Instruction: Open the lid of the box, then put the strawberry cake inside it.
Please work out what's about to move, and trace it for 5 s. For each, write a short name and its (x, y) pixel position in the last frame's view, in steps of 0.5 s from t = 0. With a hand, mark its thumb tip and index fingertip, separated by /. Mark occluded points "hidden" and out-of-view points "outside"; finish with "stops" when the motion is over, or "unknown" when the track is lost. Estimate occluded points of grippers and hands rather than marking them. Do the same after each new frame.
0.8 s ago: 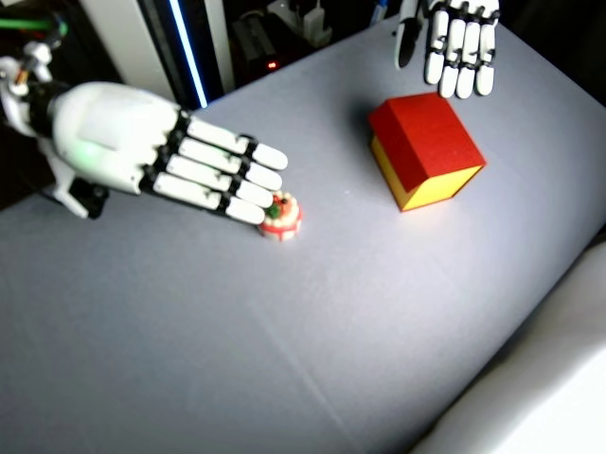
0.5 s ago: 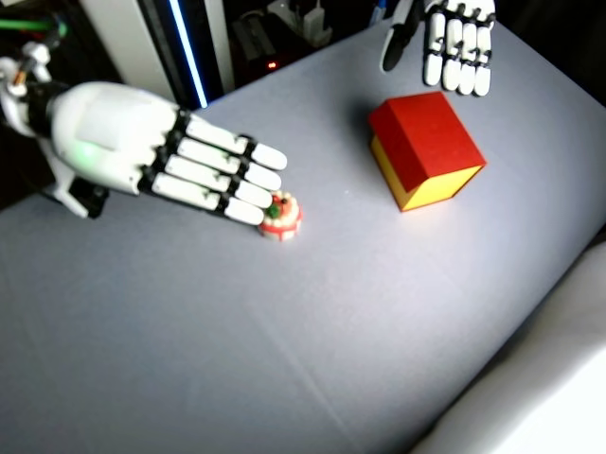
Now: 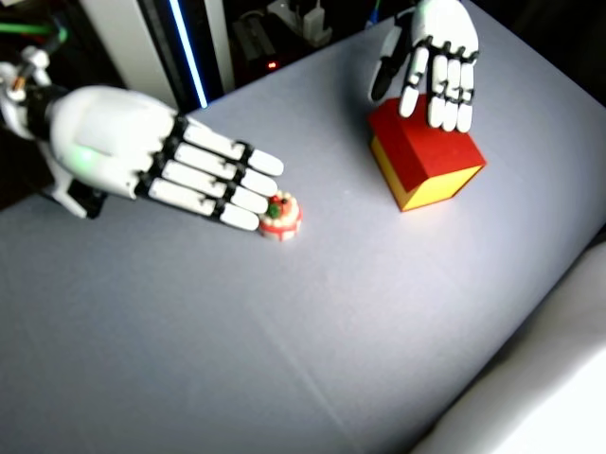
red and yellow lidded box: (426, 151) (427, 152) (430, 155) (434, 156) (447, 152) (472, 143) (462, 155) (448, 166) stops
left robot hand: (213, 143)/(281, 168) (214, 142)/(279, 172) (216, 142)/(279, 174) (217, 143)/(278, 175) (216, 144)/(276, 176) (216, 146)/(275, 179) (215, 150)/(273, 183) (230, 165)/(289, 195) (256, 188)/(316, 212) (269, 199)/(314, 211) (307, 179)/(342, 187)
right robot hand: (374, 99)/(404, 115) (375, 113)/(409, 138) (387, 105)/(435, 116) (405, 93)/(471, 91) (438, 78)/(538, 71) (492, 62)/(591, 43) (508, 63)/(603, 37) (477, 68)/(560, 56) (434, 67)/(487, 73) (413, 65)/(455, 78) (409, 62)/(451, 76)

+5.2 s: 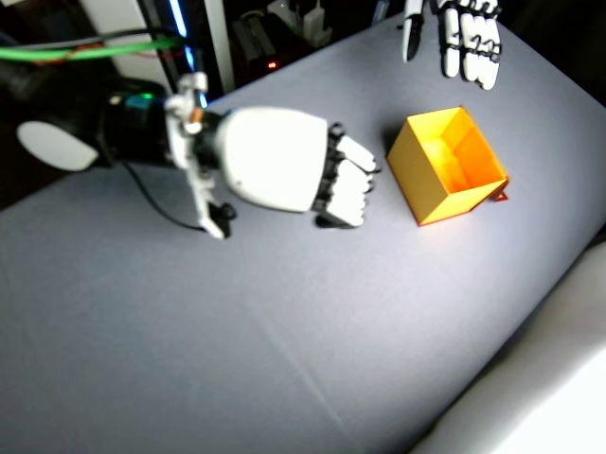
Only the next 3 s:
red and yellow lidded box: (448, 166) (448, 166) (448, 166) (448, 166) (448, 166) (429, 170) (426, 170)
small strawberry cake: hidden hidden hidden (457, 130) (452, 146) (422, 169) (419, 169)
left robot hand: (331, 165)/(366, 175) (405, 127)/(445, 134) (429, 119)/(472, 125) (440, 118)/(486, 124) (437, 141)/(510, 126) (409, 165)/(532, 119) (387, 164)/(526, 103)
right robot hand: (407, 61)/(450, 77) (406, 63)/(445, 81) (404, 72)/(442, 92) (401, 83)/(438, 103) (398, 87)/(437, 107) (397, 87)/(437, 108) (396, 80)/(438, 102)

